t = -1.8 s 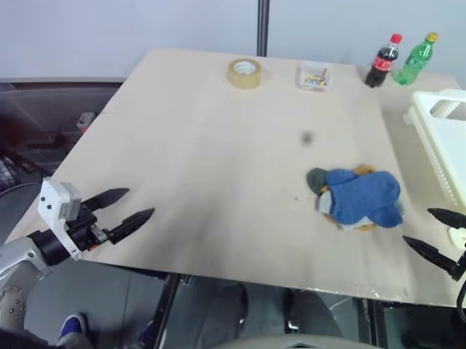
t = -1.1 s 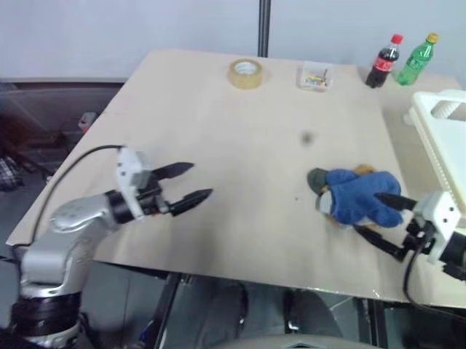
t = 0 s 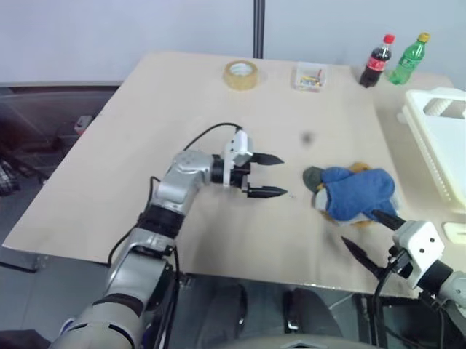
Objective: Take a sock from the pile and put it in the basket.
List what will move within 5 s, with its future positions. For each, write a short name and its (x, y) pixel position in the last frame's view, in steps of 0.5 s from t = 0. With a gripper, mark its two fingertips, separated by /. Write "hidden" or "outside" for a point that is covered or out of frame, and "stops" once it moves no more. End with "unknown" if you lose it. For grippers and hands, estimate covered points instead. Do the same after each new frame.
blue sock: (363, 195) (363, 195) (362, 194) (360, 193) (358, 192) (306, 188) (257, 188) (249, 190) (221, 191) (196, 190) (198, 188)
left gripper: (284, 162)/(288, 191) (237, 174)/(243, 209) (211, 178)/(221, 214) (211, 178)/(221, 214) (211, 178)/(221, 214) (202, 189)/(214, 223) (189, 199)/(206, 228) (204, 198)/(220, 218) (190, 197)/(196, 204) (167, 201)/(170, 206) (163, 210)/(174, 215)
right gripper: (371, 211)/(341, 236) (339, 197)/(319, 213) (339, 203)/(325, 215) (337, 207)/(328, 213) (336, 209)/(330, 212) (289, 201)/(283, 204) (249, 192)/(241, 206) (279, 191)/(269, 213) (306, 189)/(295, 211) (299, 189)/(289, 221) (292, 184)/(282, 225)

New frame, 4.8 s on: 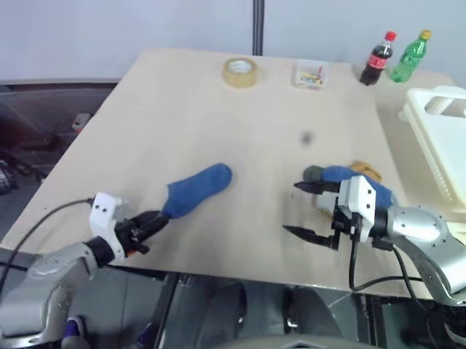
blue sock: (196, 190) (202, 187) (207, 184) (199, 186) (158, 182) (135, 161) (247, 192) (254, 194) (245, 204) (231, 210) (234, 212)
left gripper: (165, 212)/(170, 218) (162, 206)/(179, 210) (163, 200)/(186, 202) (168, 195)/(171, 198) (130, 177)/(132, 181) (139, 144)/(141, 149) (254, 187)/(260, 194) (212, 173)/(223, 180) (211, 188)/(214, 191) (208, 190)/(212, 195) (229, 168)/(237, 177)
right gripper: (293, 185)/(282, 226) (290, 182)/(280, 223) (288, 179)/(278, 221) (288, 179)/(278, 220) (288, 178)/(277, 217) (291, 178)/(278, 216) (296, 184)/(280, 218) (276, 188)/(262, 210) (262, 203)/(259, 208) (255, 196)/(253, 203) (301, 167)/(294, 177)

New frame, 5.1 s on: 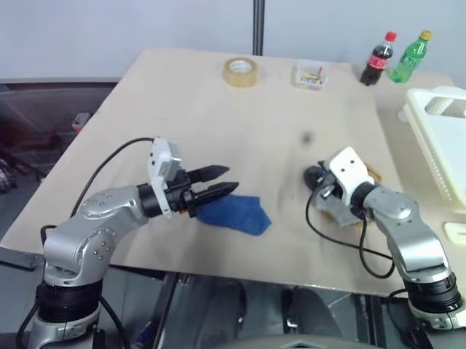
blue sock: (362, 193) (350, 189) (337, 184) (315, 178) (278, 178) (241, 177) (228, 176) (233, 192) (234, 209) (235, 214) (236, 214)
left gripper: (229, 169)/(239, 184) (225, 172)/(235, 187) (222, 174)/(232, 191) (217, 177)/(226, 193) (203, 171)/(215, 182) (189, 165)/(203, 171) (196, 165)/(205, 169) (198, 180)/(201, 184) (196, 195)/(200, 200) (189, 199)/(198, 208) (199, 201)/(212, 213)
right gripper: (317, 163)/(307, 174) (313, 161)/(305, 169) (309, 159)/(303, 165) (294, 156)/(291, 160) (283, 159)/(276, 168) (271, 162)/(261, 176) (261, 169)/(254, 180) (267, 194)/(263, 199) (271, 210)/(265, 218) (272, 205)/(267, 213) (260, 210)/(257, 215)

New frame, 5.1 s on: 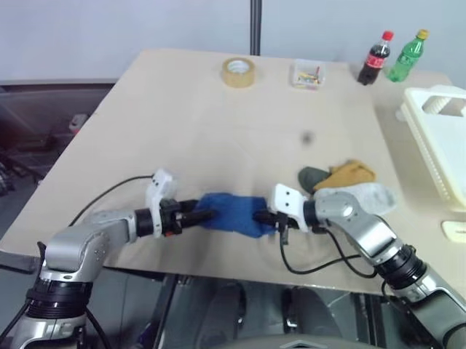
blue sock: (233, 214) (237, 218) (235, 220) (230, 217) (230, 214) (232, 214) (234, 213) (248, 213) (263, 213) (261, 213) (257, 213)
blue sock: (236, 214) (238, 213) (237, 213) (235, 215) (234, 215) (234, 215) (236, 214) (250, 212) (263, 212) (262, 212) (258, 212)
left gripper: (204, 201)/(218, 214) (213, 207)/(220, 215) (212, 215)/(217, 223) (208, 234)/(214, 245) (203, 230)/(209, 240) (202, 216)/(206, 224) (210, 207)/(214, 216) (233, 205)/(237, 212) (275, 209)/(279, 215) (244, 201)/(251, 216) (225, 200)/(235, 218)
right gripper: (256, 213)/(253, 217) (262, 210)/(259, 214) (260, 208)/(257, 212) (247, 205)/(245, 211) (240, 204)/(238, 210) (242, 208)/(239, 214) (243, 211)/(240, 216) (254, 209)/(251, 214) (288, 206)/(283, 215) (282, 190)/(265, 212) (269, 200)/(258, 215)

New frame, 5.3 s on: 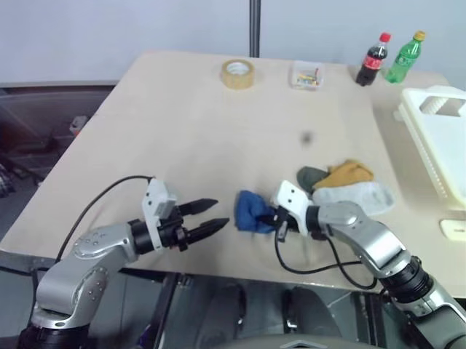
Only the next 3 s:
blue sock: (256, 212) (379, 77) (441, 95) (447, 111) (447, 120) (449, 125) (450, 127)
blue sock: (256, 212) (379, 76) (441, 94) (447, 110) (447, 119) (449, 124) (450, 126)
left gripper: (218, 201)/(229, 220) (267, 153)/(283, 171) (272, 147)/(290, 169) (272, 149)/(290, 176) (265, 154)/(282, 181) (210, 177)/(228, 202) (156, 195)/(177, 220)
right gripper: (263, 210)/(256, 218) (381, 84)/(376, 89) (441, 94)/(434, 98) (430, 104)/(413, 112) (401, 106)/(369, 120) (380, 157)/(351, 180) (400, 192)/(376, 220)

